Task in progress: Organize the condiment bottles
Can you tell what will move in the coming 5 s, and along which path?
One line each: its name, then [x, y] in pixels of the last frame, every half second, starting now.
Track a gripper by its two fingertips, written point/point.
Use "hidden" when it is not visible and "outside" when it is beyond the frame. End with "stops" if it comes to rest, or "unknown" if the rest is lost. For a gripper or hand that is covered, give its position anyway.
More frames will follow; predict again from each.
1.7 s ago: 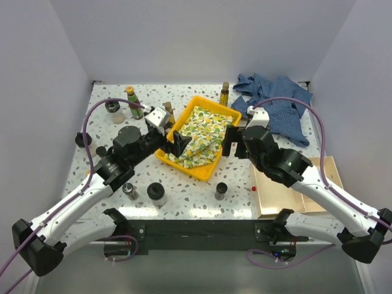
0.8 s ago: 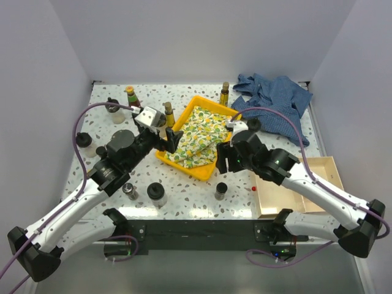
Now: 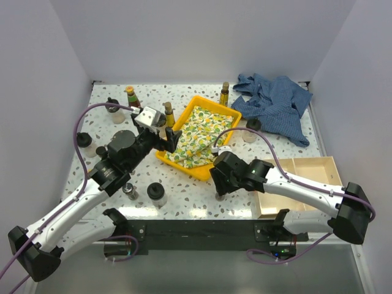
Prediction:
small dark spice jar with black cap: [221, 191] [224, 187] [265, 152] hidden hidden hidden hidden hidden hidden hidden hidden
robot's right gripper: [217, 190]/[229, 185] [220, 185]/[230, 182] [238, 140]/[249, 143] [303, 143]/[308, 152] [331, 166]/[331, 177] [341, 188]/[340, 199] [340, 192]/[339, 202] [336, 192]/[335, 201] [338, 193]/[336, 203] [341, 183]/[339, 203] [327, 156]/[334, 180]

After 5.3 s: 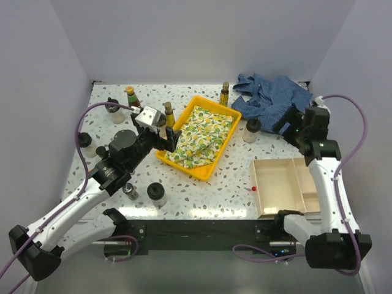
wide clear jar with black lid: [251, 130] [251, 130] [251, 130] [253, 130] [258, 128] [274, 151] [281, 164] [278, 167] [279, 168] [279, 168] hidden
robot's left gripper: [159, 121]/[181, 131] [159, 120]/[180, 130] [159, 121]/[180, 130] [159, 121]/[181, 131] [159, 121]/[181, 131] [159, 121]/[181, 131] [159, 121]/[181, 131] [160, 121]/[181, 131] [160, 121]/[181, 131] [160, 121]/[181, 131] [148, 116]/[171, 125]
robot's right gripper: [274, 126]/[292, 138] [247, 126]/[268, 125] [246, 126]/[264, 124] [247, 127]/[261, 125] [255, 124]/[270, 124] [269, 147]/[286, 150] [276, 158]/[292, 162] [273, 160]/[289, 165] [274, 157]/[295, 165] [253, 146]/[273, 149] [201, 176]/[217, 167]

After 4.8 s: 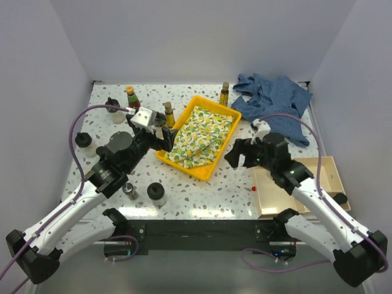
wide clear jar with black lid: [157, 194] [157, 194] [157, 194] hidden hidden [240, 161] [263, 164] [265, 170] hidden hidden [264, 171]
robot's left gripper: [155, 120]/[177, 129] [124, 102]/[148, 114] [115, 113]/[138, 125] [113, 118]/[136, 129] [131, 119]/[155, 126] [150, 129]/[173, 137] stops
robot's right gripper: [225, 157]/[242, 154] [177, 185]/[192, 173] [145, 197]/[161, 180] [151, 196]/[161, 185] [187, 189]/[201, 180] [234, 154]/[251, 153] [261, 155]/[278, 157] [261, 161]/[277, 164] [258, 162]/[273, 165] [257, 162]/[276, 166] [248, 145]/[267, 147]

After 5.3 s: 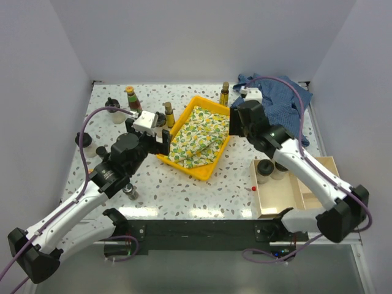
yellow-label bottle with tan cap: [224, 94] [224, 94] [224, 94] [224, 94] [224, 94] [240, 98] [254, 100] hidden hidden hidden hidden
robot's right gripper: [233, 125]/[248, 124] [214, 92]/[227, 91] [216, 86]/[229, 85] [223, 84]/[234, 83] [224, 87]/[229, 86] [239, 87]/[246, 87] [275, 107]/[283, 109] [314, 135]/[320, 140] [326, 148]/[331, 153] [329, 155]/[333, 160] [331, 153]/[335, 158]

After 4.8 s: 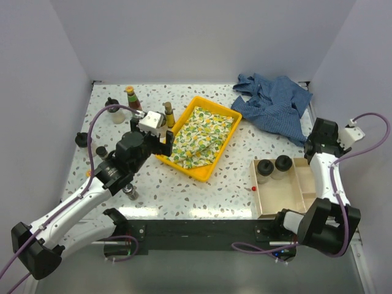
small glass shaker with shiny cap: [130, 191] [130, 191] [130, 191] [130, 191] [130, 191] [130, 191] [135, 190] [163, 189] [202, 193] [209, 195] [210, 195]
robot's left gripper: [152, 128]/[174, 137] [153, 129]/[175, 137] [151, 128]/[174, 136] [139, 130]/[164, 131] [127, 161]/[145, 150] [117, 191]/[131, 177] [122, 192]/[131, 184] [159, 187]/[169, 185] [194, 189]/[205, 190] [202, 189]/[218, 192] [185, 149]/[208, 150]
robot's right gripper: [332, 154]/[336, 159] [330, 152]/[334, 157] [321, 135]/[337, 152] [300, 129]/[321, 142] [246, 130]/[267, 132] [243, 135]/[264, 136] [244, 136]/[264, 137] [245, 138]/[265, 139] [250, 145]/[271, 146] [253, 147]/[274, 147] [245, 151]/[263, 151]

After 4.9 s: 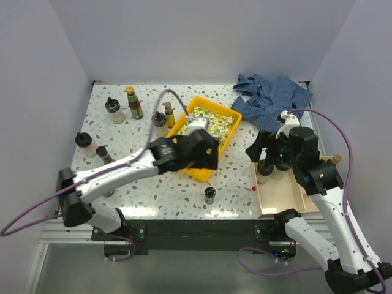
robot's left gripper: [193, 160]/[217, 163] [153, 117]/[176, 121] [148, 131]/[170, 136] [146, 129]/[168, 134] [133, 127]/[157, 129] [109, 128]/[135, 125] [112, 128]/[137, 125] [112, 128]/[138, 125] [112, 128]/[138, 125] [113, 128]/[139, 125] [118, 127]/[143, 126]
robot's right gripper: [247, 150]/[265, 150] [226, 170]/[242, 166] [203, 197]/[220, 186] [204, 193]/[219, 184] [197, 199]/[204, 185] [188, 202]/[190, 186] [195, 200]/[195, 184] [198, 197]/[198, 188] [206, 146]/[215, 140] [284, 105]/[295, 110] [320, 143]/[329, 152]

